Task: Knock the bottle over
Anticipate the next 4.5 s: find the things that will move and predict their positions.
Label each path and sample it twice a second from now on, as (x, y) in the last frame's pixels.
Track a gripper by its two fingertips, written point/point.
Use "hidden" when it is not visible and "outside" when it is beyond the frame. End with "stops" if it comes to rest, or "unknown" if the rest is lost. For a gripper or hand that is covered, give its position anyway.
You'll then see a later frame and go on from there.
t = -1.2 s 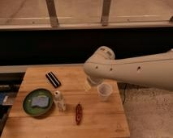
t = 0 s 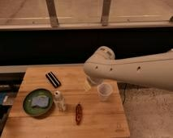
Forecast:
robot's right gripper: (87, 91)/(102, 78) (87, 91)/(102, 78) (87, 91)/(102, 78) (85, 88)/(100, 75) (78, 95)/(93, 81) (73, 101)/(88, 87) (71, 103)/(85, 89) (65, 116)/(79, 101) (58, 117)/(71, 102) (50, 103)/(63, 89)

